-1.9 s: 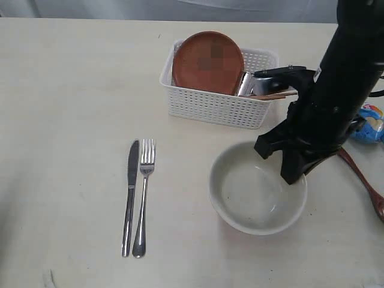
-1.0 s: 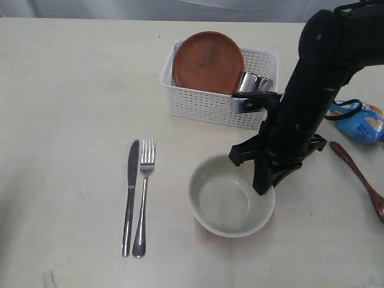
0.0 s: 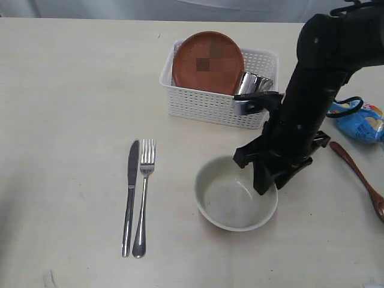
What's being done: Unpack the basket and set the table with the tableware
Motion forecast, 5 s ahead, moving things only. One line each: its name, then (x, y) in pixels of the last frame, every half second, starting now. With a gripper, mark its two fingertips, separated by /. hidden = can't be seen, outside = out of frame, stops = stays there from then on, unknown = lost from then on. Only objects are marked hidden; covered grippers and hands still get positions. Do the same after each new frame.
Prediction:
red-brown wooden spoon: (364, 182) (364, 182) (364, 182) (356, 179) (314, 160) (273, 142) (240, 140) (221, 162) (219, 173) (220, 177) (220, 177)
robot's right gripper: (256, 191)/(274, 185) (330, 151)/(351, 140) (347, 177)/(369, 173) (346, 181)/(367, 176) (350, 183)/(357, 182) (299, 134)/(306, 133) (208, 131)/(214, 128) (203, 153)/(208, 149) (194, 138)/(214, 124) (262, 93)/(284, 79) (276, 101)/(293, 83)

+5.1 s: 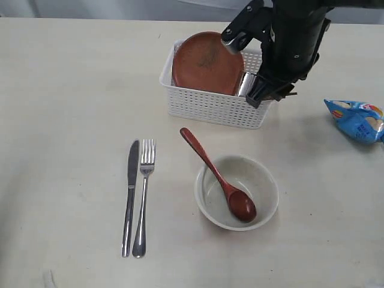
wooden chopstick: (241, 98) hidden (236, 71) (238, 77) (248, 73) (258, 56) (271, 94) (277, 142) (269, 192) (250, 197) (248, 196)
wooden chopstick: (232, 100) hidden (231, 88) (231, 92) (231, 98) stops
robot's right gripper: (274, 98)/(290, 79) (277, 111)/(291, 93) (291, 101)/(293, 98) (288, 96)/(290, 92) (301, 86)/(303, 82) (301, 72)/(304, 69) (299, 116)/(302, 114) (309, 177)/(312, 176) (302, 244)/(305, 244) (278, 254)/(281, 254) (275, 260)/(278, 260)

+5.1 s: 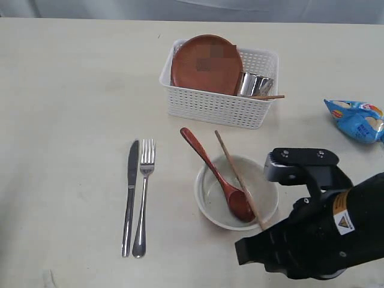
wooden chopstick: (247, 196) (236, 194) (234, 193) (233, 191) (231, 191) (231, 194) stops
wooden chopstick: (231, 98) (231, 98) (231, 98) (231, 98) (231, 98) (231, 98) (231, 98) hidden hidden hidden (241, 64)
white plastic basket: (219, 84) (219, 84) (219, 84) (219, 84) (219, 84) (219, 84) (219, 84) (219, 84) (219, 84) (221, 83) (226, 78)
brown round plate: (207, 68) (207, 68) (207, 68) (207, 68) (207, 68) (207, 68) (207, 68) (207, 68) (207, 68) (209, 67) (216, 62)
robot's right gripper: (269, 262)/(272, 262) (254, 262)/(257, 262) (252, 260)/(255, 260) (254, 270)/(257, 269) (251, 268)/(254, 267) (243, 277)/(273, 266) (284, 119)/(317, 106) (284, 109)/(302, 90) (275, 112)/(291, 93) (282, 104)/(285, 100) (293, 96)/(295, 94)

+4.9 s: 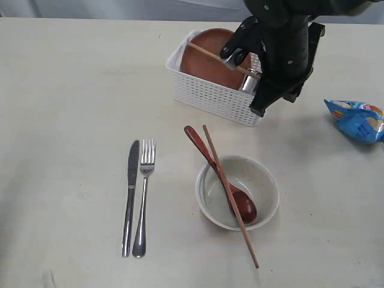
wooden chopstick: (240, 68) (243, 49) (248, 97) (252, 145) (256, 183) (253, 182) (250, 180) stops
robot's right gripper: (290, 99)/(291, 96) (290, 92)/(292, 90) (296, 227)/(299, 226) (288, 244)/(291, 242) (290, 252)/(293, 251) (274, 239)/(277, 239) (276, 249)/(279, 249) (277, 253)/(280, 252) (276, 250)/(279, 249) (265, 250)/(287, 244) (263, 171)/(265, 170)

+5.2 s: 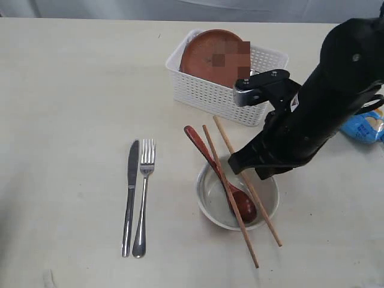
wooden chopstick: (231, 196) (228, 197) (225, 198) stops
wooden chopstick: (248, 181) (241, 183) (235, 186) (231, 187) (229, 187) (226, 188) stops
robot's right gripper: (261, 173)/(261, 173) (250, 184)/(250, 184) (247, 183)/(247, 183) (233, 191)/(233, 191) (238, 165)/(238, 165) (221, 66)/(253, 63) (221, 55)/(243, 48) (227, 65)/(247, 59) (222, 73)/(241, 70) (220, 76)/(239, 72) (220, 70)/(239, 66)

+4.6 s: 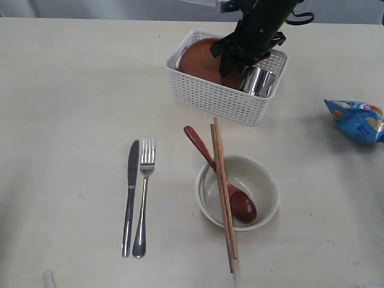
shiny metal cup: (257, 83) (259, 82) (259, 82) (259, 82) (259, 82) (259, 82) (259, 82) (258, 80) (249, 76) (223, 76) (186, 82)
robot's right gripper: (220, 75)/(239, 71) (220, 62)/(239, 58) (198, 53)/(210, 37) (194, 58)/(205, 41) (220, 27)/(230, 20) (262, 38)/(279, 34) (249, 71)/(263, 67) (241, 87)/(244, 85) (237, 81)/(239, 79) (214, 58)/(216, 55) (172, 56)/(175, 53)

